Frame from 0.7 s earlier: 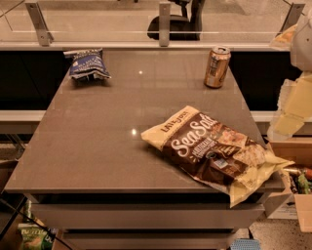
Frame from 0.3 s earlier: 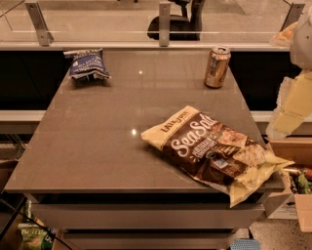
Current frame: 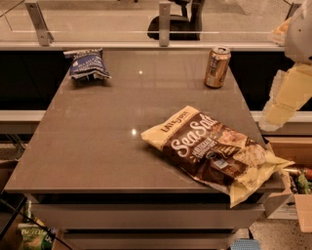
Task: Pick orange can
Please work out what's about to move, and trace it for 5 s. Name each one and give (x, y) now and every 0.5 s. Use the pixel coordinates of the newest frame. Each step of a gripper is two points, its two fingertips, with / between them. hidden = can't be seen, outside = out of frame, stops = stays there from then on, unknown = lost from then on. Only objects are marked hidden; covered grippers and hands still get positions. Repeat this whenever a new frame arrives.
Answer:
robot gripper: (266, 128)/(262, 123) (258, 117)/(255, 111) (251, 109)/(249, 103) (246, 102)/(244, 97) (242, 93)/(241, 88) (240, 85)/(239, 80) (238, 82)/(239, 77) (237, 79)/(238, 75) (231, 72)/(233, 68) (223, 67)/(228, 64) (218, 67)/(223, 63)

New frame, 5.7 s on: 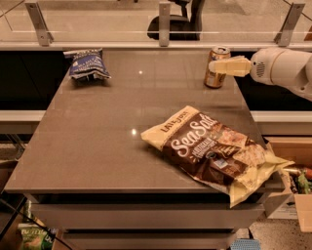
orange can: (217, 67) (217, 67) (217, 67) (217, 67) (216, 67) (215, 67) (214, 67) (213, 67) (212, 67) (213, 63) (218, 55)
robot gripper: (211, 67)/(217, 62) (205, 64)/(214, 60) (201, 64)/(212, 59) (199, 65)/(211, 58) (199, 63)/(211, 58) (199, 62)/(211, 57) (200, 62)/(210, 57) (201, 61)/(209, 57) (200, 61)/(208, 56) (201, 58)/(208, 53) (204, 51)/(211, 45)

